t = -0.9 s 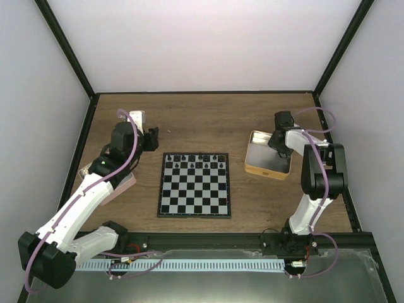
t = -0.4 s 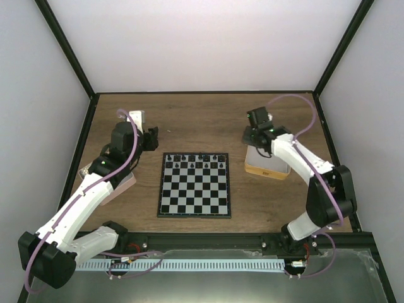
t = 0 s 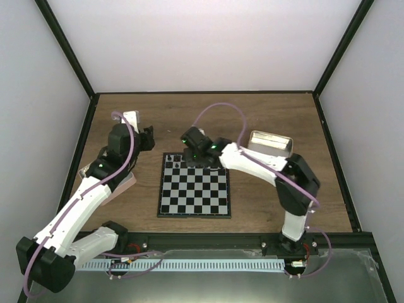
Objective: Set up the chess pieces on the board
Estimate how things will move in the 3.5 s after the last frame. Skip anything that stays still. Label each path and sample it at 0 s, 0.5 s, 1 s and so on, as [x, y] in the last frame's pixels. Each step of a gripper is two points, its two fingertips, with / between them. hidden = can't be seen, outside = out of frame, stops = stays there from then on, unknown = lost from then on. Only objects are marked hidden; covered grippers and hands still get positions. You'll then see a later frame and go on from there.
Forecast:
left gripper: [145, 128]/[152, 126] [139, 127]/[146, 124] [138, 127]/[145, 123] [140, 127]/[147, 124] [142, 127]/[150, 124] [130, 127]/[144, 124] [100, 127]/[126, 124] [77, 138]/[105, 134]
right gripper: [186, 161]/[191, 162] [175, 166]/[179, 167] [171, 165]/[175, 167] [173, 161]/[178, 163] [176, 156]/[181, 158] [202, 148]/[215, 150] [259, 135]/[287, 136] [296, 135]/[326, 143]

